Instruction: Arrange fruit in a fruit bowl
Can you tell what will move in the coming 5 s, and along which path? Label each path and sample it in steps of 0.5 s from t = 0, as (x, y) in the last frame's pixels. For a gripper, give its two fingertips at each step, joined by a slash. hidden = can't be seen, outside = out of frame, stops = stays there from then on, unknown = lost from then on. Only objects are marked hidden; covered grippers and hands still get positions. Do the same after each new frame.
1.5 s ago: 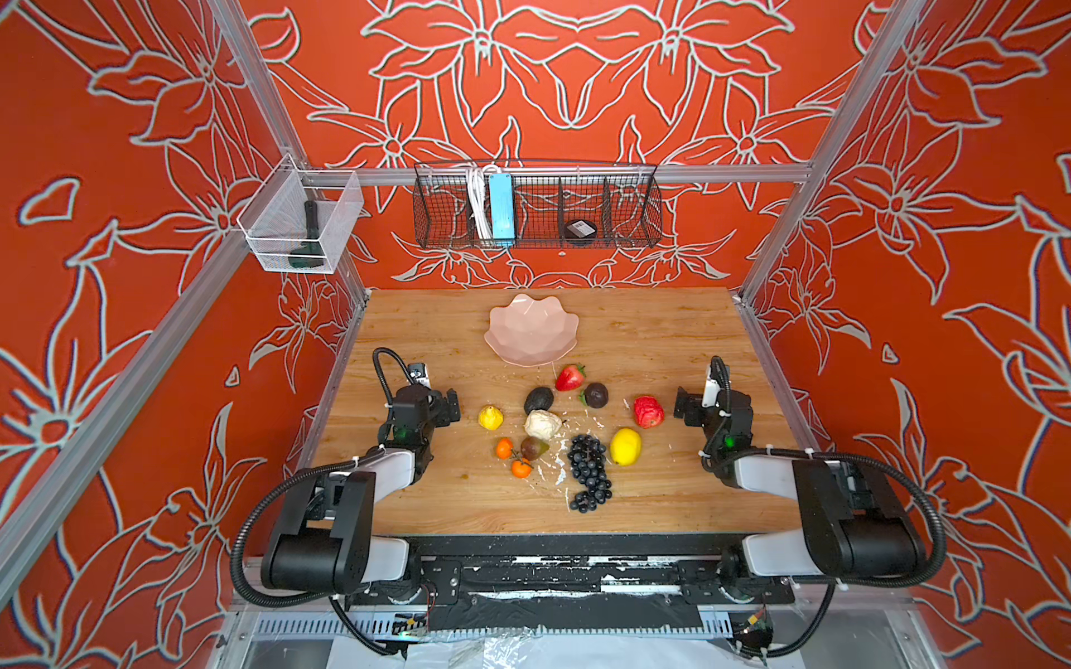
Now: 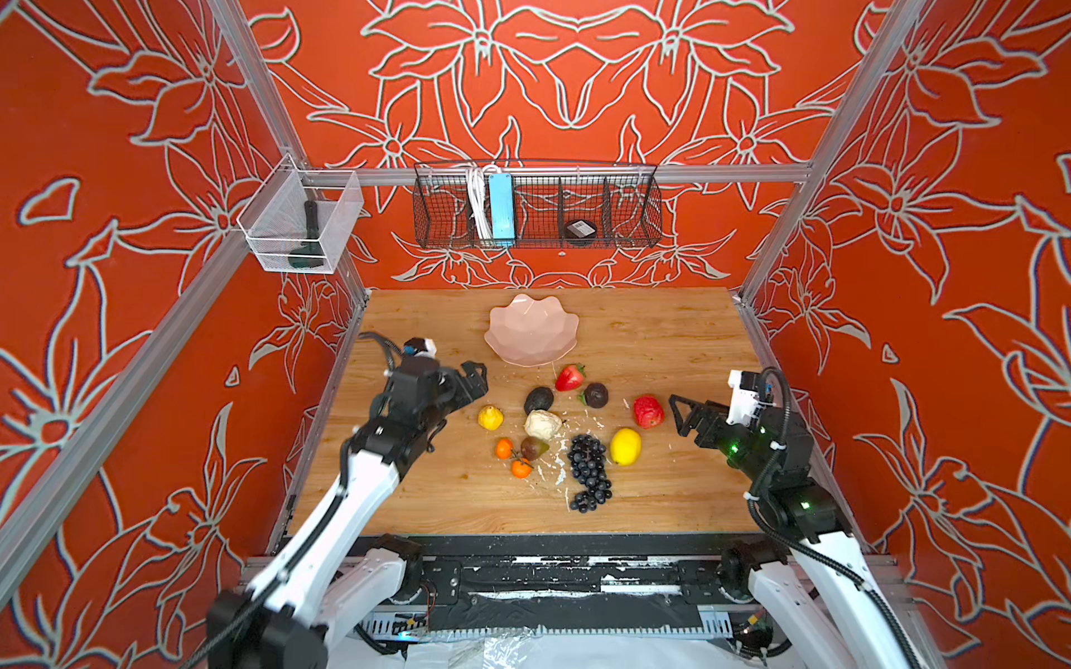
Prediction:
pink scalloped bowl: (532, 329) (532, 329) (532, 329) (541, 327) (545, 327) (546, 328) (547, 328) (549, 325) (543, 327) (518, 348) (504, 366)
left gripper: (467, 363)/(484, 366) (479, 340)/(490, 352) (492, 316)/(497, 338) (497, 321)/(499, 342) (498, 325)/(499, 346) (500, 319)/(503, 335) (504, 311)/(509, 322) (506, 314)/(512, 328) (499, 324)/(504, 340) (475, 349)/(481, 366) (464, 374)/(471, 390)
right gripper: (673, 396)/(679, 433) (668, 401)/(675, 436) (663, 406)/(671, 438) (660, 408)/(670, 438) (659, 409)/(669, 438) (658, 410)/(668, 438) stops

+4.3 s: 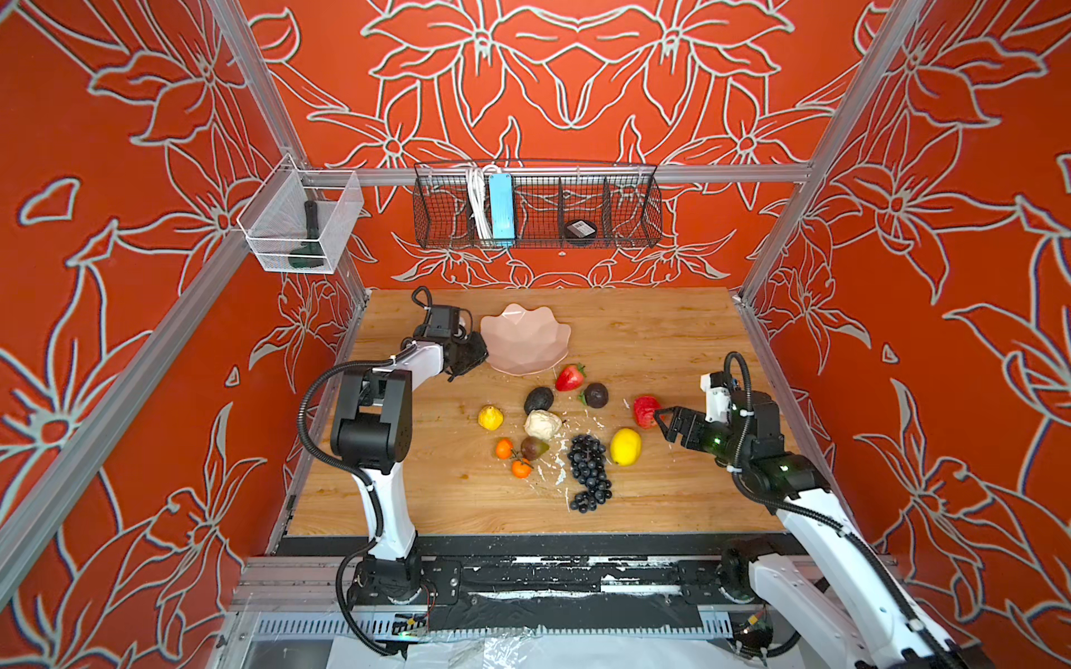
pink scalloped bowl: (524, 340) (505, 365) stops
left gripper: (480, 338)/(485, 355) (465, 371)/(472, 388) (462, 380)/(469, 395) (471, 390)/(479, 408) (487, 407)/(493, 427) (497, 412)/(497, 430) (502, 413)/(497, 432) (502, 413)/(497, 431) (502, 413)/(497, 430) (499, 416)/(495, 435) (496, 420)/(493, 440)

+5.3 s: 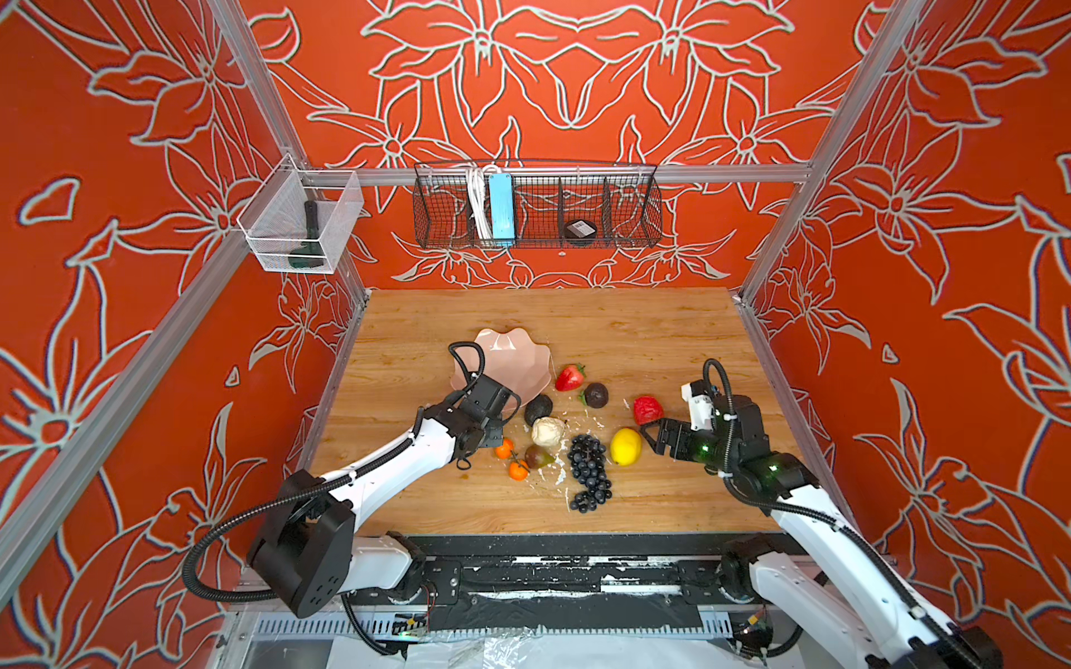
small yellow fruit: (485, 428) (491, 405) (497, 386) (503, 370) stops
left gripper: (494, 421)/(492, 443) (498, 397)/(499, 419) (499, 378)/(507, 394) (497, 364)/(514, 370) (495, 357)/(519, 357) (495, 359)/(520, 359) (489, 360)/(524, 358) (493, 390)/(512, 402) (498, 420)/(499, 446) (501, 425)/(500, 455) (502, 425)/(500, 455)
right gripper: (641, 423)/(656, 452) (641, 424)/(656, 452) (641, 428)/(657, 454) (642, 432)/(658, 459) (643, 435)/(659, 462) (643, 436)/(659, 462) (643, 437)/(659, 463) (633, 437)/(646, 463) (624, 437)/(632, 462) (617, 432)/(620, 460) (620, 433)/(623, 462)

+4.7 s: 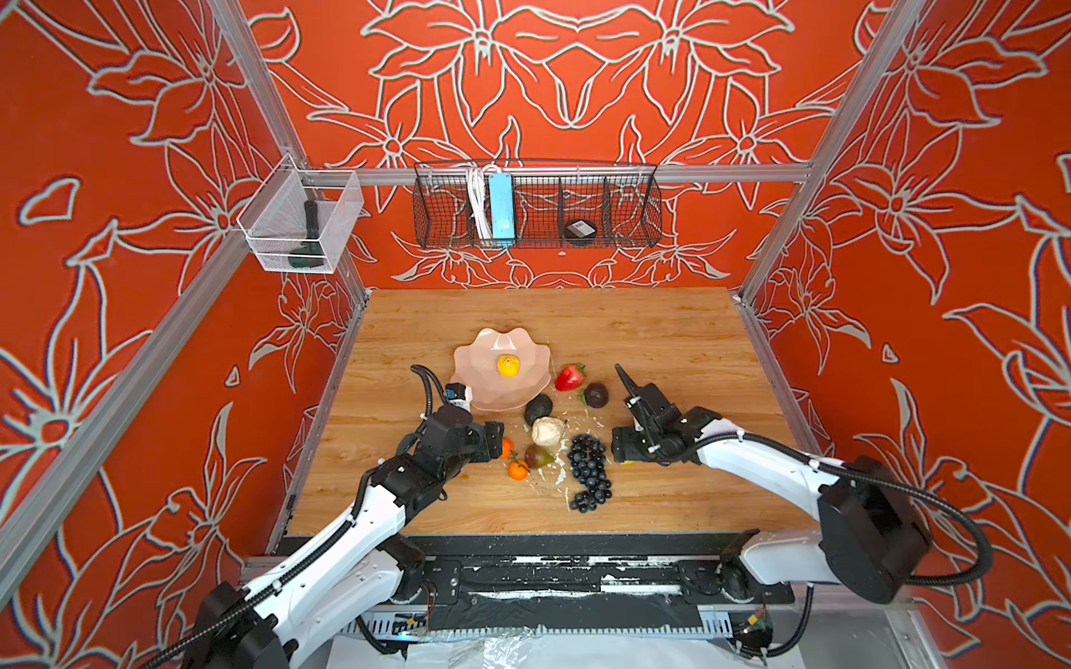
large yellow lemon: (627, 445) (634, 445) (636, 443) (629, 425) (578, 439) (554, 439) (546, 438) (536, 432) (519, 421) stops
left gripper: (502, 425)/(500, 455) (502, 425)/(500, 455) (504, 425)/(500, 455) (522, 420)/(515, 448) (543, 424)/(531, 445) (548, 426)/(542, 444) (549, 426)/(547, 443) (538, 420)/(535, 437) (517, 408)/(512, 426) stops
right gripper: (616, 430)/(618, 460) (623, 435)/(626, 463) (624, 435)/(629, 463) (618, 432)/(627, 452) (577, 426)/(575, 459) (552, 422)/(551, 458) (542, 420)/(544, 457) (547, 419)/(543, 455) (556, 418)/(542, 452) (544, 420)/(527, 453) (534, 418)/(522, 447)

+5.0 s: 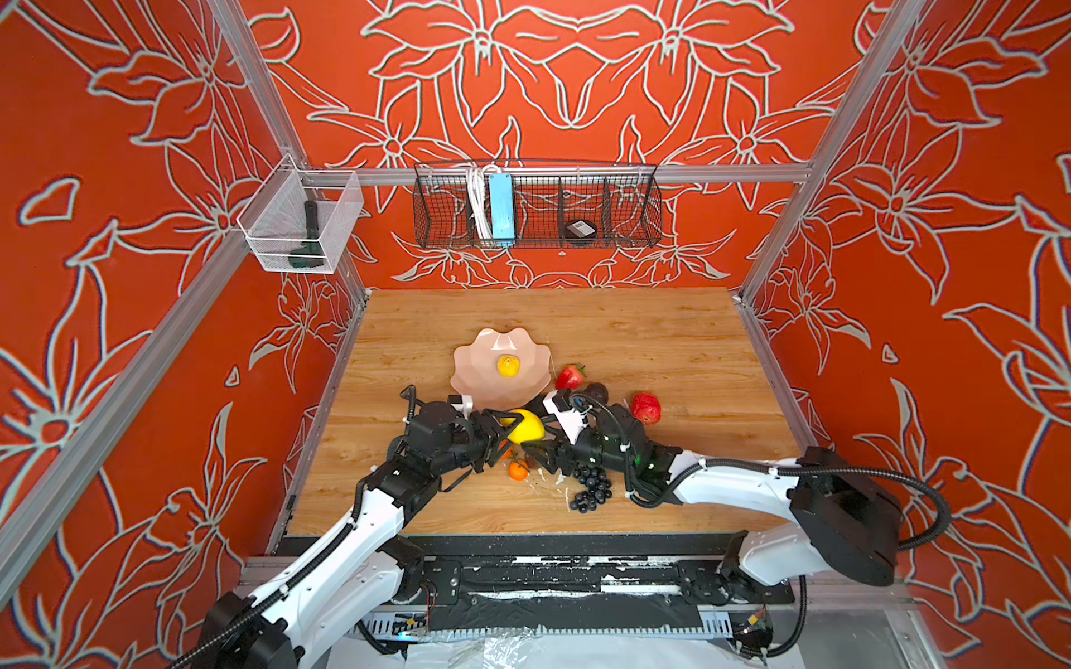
large yellow lemon: (524, 426) (522, 426) (530, 405) (531, 378) (526, 379) (526, 377) (525, 375) stops
left gripper: (522, 413)/(514, 430) (521, 412)/(511, 437) (487, 405)/(476, 429) (460, 411)/(459, 437) (455, 419)/(458, 446) (455, 421)/(458, 448) (455, 421)/(458, 448) (455, 421)/(458, 448) (455, 421)/(458, 448) (457, 420)/(461, 447) (462, 419)/(470, 442)
right gripper: (534, 418)/(522, 447) (530, 414)/(521, 444) (537, 392)/(528, 422) (533, 362)/(533, 391) (521, 362)/(528, 389) (518, 359)/(530, 387) (515, 356)/(530, 385) (513, 354)/(529, 382) (514, 350)/(531, 379) (520, 345)/(533, 375) (556, 352)/(565, 382)

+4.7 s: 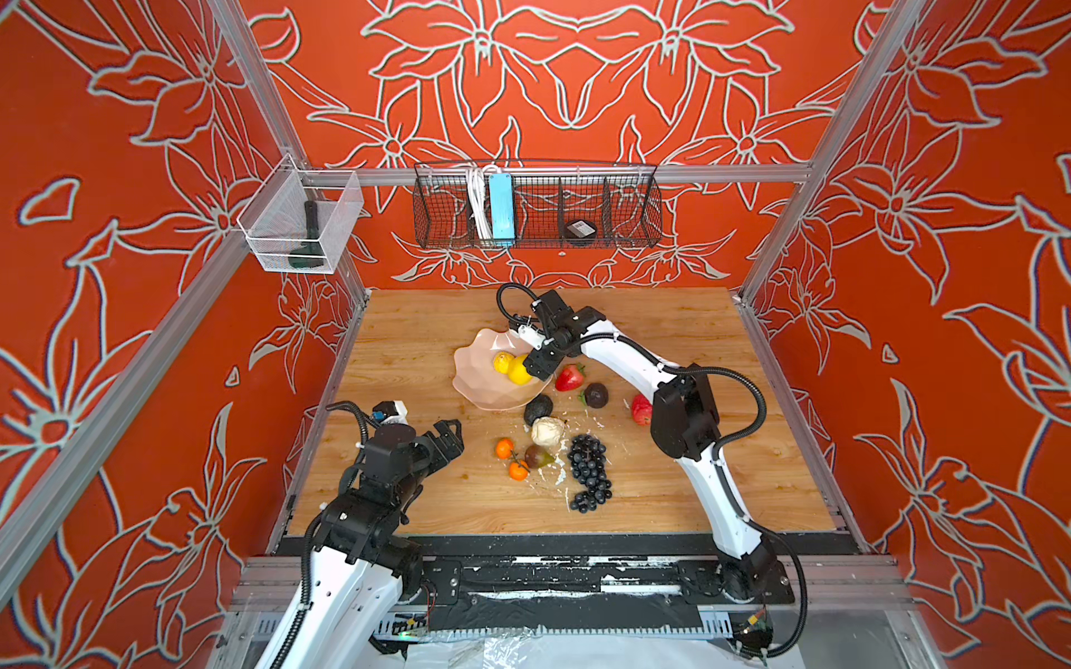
red apple: (644, 408) (644, 408) (644, 408) (644, 408) (644, 408) (644, 408) (644, 407) (635, 409) (594, 428) (561, 444) (556, 447)
left gripper: (458, 420)/(462, 447) (465, 419)/(476, 438) (470, 419)/(487, 432) (470, 421)/(488, 434) (470, 421)/(489, 435) (471, 421)/(489, 434) (473, 419)/(491, 433) (482, 416)/(499, 429) (508, 413)/(517, 428) (531, 413)/(534, 428) (539, 421)/(541, 437)
right gripper: (524, 343)/(534, 373) (577, 359)/(586, 389) (621, 373)/(629, 403) (632, 384)/(635, 410) (634, 390)/(636, 414) (634, 392)/(635, 415) (632, 393)/(634, 416) (624, 397)/(625, 421) (592, 414)/(587, 444) (564, 429)/(556, 462) (559, 432)/(552, 464)

